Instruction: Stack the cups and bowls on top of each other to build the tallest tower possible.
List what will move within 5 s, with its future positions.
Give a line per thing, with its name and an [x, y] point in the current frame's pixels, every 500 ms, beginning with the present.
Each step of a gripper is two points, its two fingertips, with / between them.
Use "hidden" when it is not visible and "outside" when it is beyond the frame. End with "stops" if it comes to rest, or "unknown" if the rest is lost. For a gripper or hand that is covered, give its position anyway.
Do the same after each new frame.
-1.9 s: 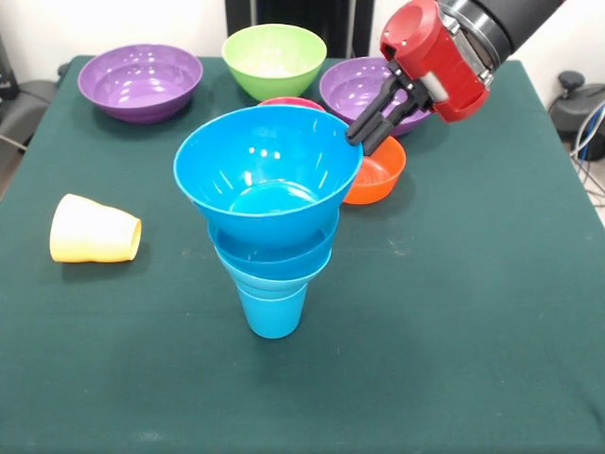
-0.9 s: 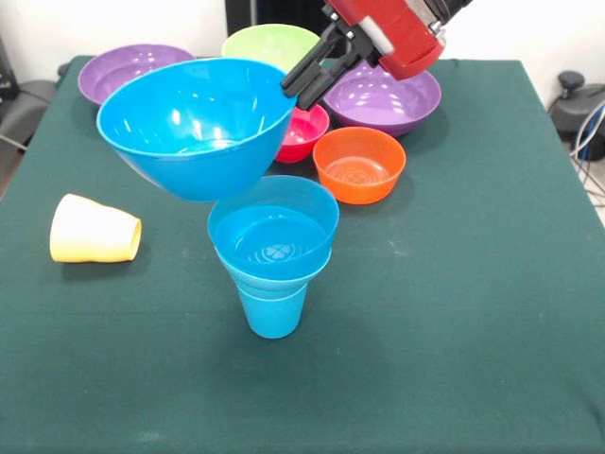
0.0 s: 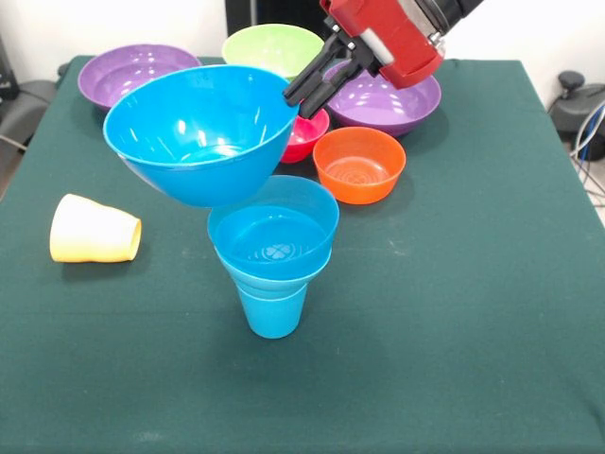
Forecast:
large blue bowl: [202, 134] [208, 135] [212, 140] [222, 158] [235, 165] [247, 171] [262, 174] [275, 178] [278, 180] [274, 179] [271, 178]
gripper: [303, 112]/[303, 112] [309, 112]/[309, 112] [311, 120]/[311, 120] [318, 141]/[318, 141] [333, 162]/[333, 162] [343, 169]/[343, 169] [358, 175]/[358, 175] [370, 175]/[370, 175] [372, 172]/[372, 172] [368, 170]/[368, 170] [366, 167]/[366, 167]

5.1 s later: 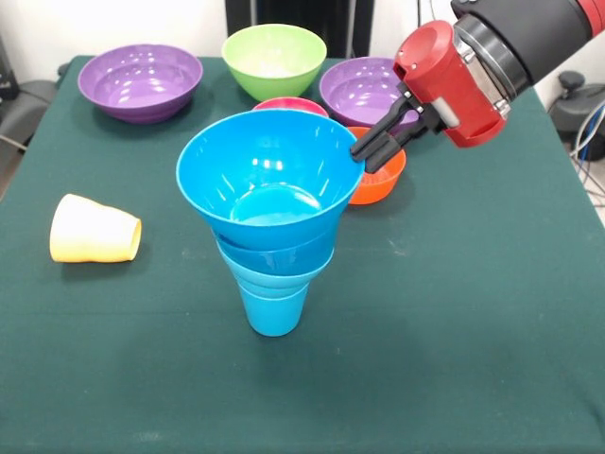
gripper: [367, 166]/[367, 166] [367, 166]/[366, 165] [381, 176]/[354, 149] [382, 176]/[355, 148] [385, 160]/[357, 130] [411, 85]/[378, 47] [465, 32]/outside [504, 34]/[483, 8] [462, 55]/[441, 33] [388, 67]/[369, 48] [366, 66]/[348, 48]

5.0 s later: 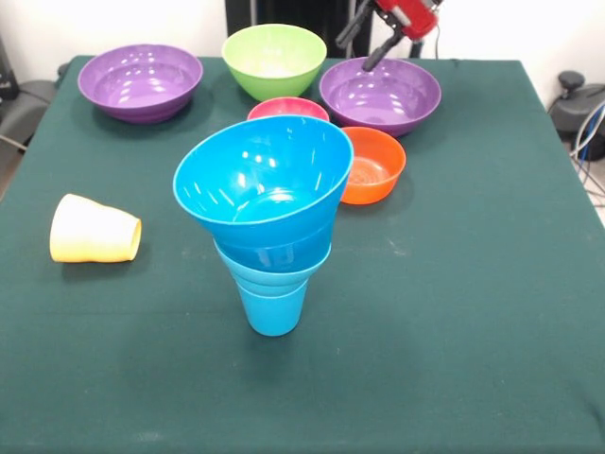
gripper: [366, 68]/[347, 50] [378, 53]/[358, 34] [403, 28]/[382, 8] [417, 29]/[396, 9] [422, 49]/[401, 29] [419, 63]/[399, 44] [416, 73]/[396, 54] [422, 77]/[403, 58] [431, 77]/[411, 58] [440, 81]/[419, 62] [446, 85]/[424, 67]

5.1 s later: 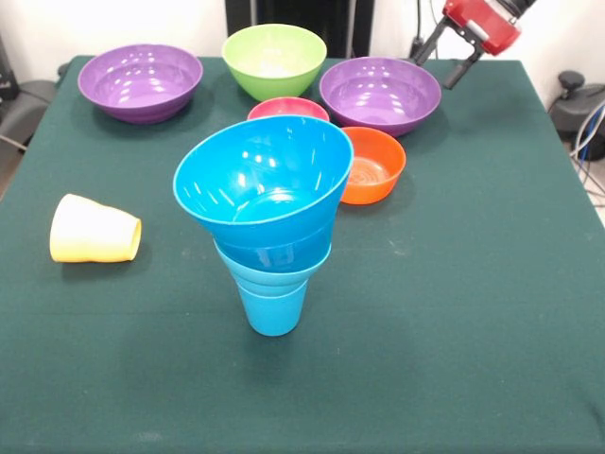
wide purple bowl: [380, 96] [380, 96] [380, 96] [380, 96] [380, 96] [384, 94] [387, 91] [387, 89] [400, 82] [446, 93] [499, 97]
gripper: [446, 86]/[424, 68] [448, 96]/[427, 78] [445, 110]/[424, 93] [436, 119]/[416, 103] [437, 121]/[417, 104] [431, 116]/[426, 111] [430, 112]/[430, 112] [430, 110]/[430, 110] [439, 101]/[439, 101] [496, 114]/[496, 114] [552, 119]/[552, 119]

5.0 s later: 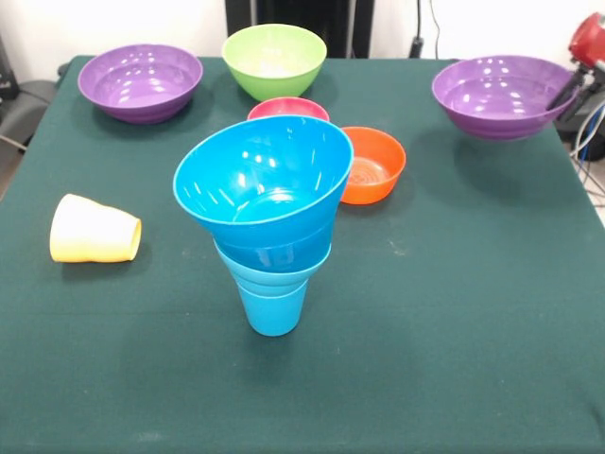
wide purple bowl: [505, 97] [504, 96] [473, 88] [480, 60] [505, 37] [492, 18] [462, 16] [418, 32] [384, 70] [365, 88] [345, 98]
gripper: [564, 118]/[564, 118] [567, 122]/[567, 122] [544, 121]/[544, 121] [570, 92]/[570, 92] outside [591, 44]/[591, 44] [566, 44]/[566, 44] [526, 66]/[526, 66] [494, 106]/[494, 106] [476, 122]/[476, 122] [461, 123]/[461, 123]

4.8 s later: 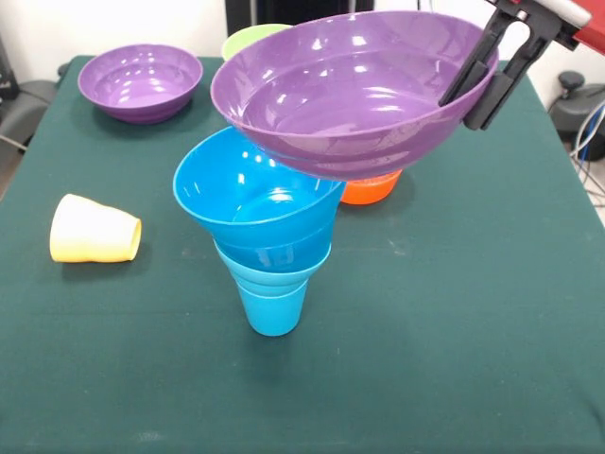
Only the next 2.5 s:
wide purple bowl: [354, 95] [328, 101] [283, 100] [269, 106] [255, 109] [245, 109]
gripper: [470, 121]/[470, 121] [450, 126]/[450, 126] [399, 125]/[399, 125] [386, 134]/[386, 134] [372, 138]/[372, 138] [359, 141]/[359, 141]

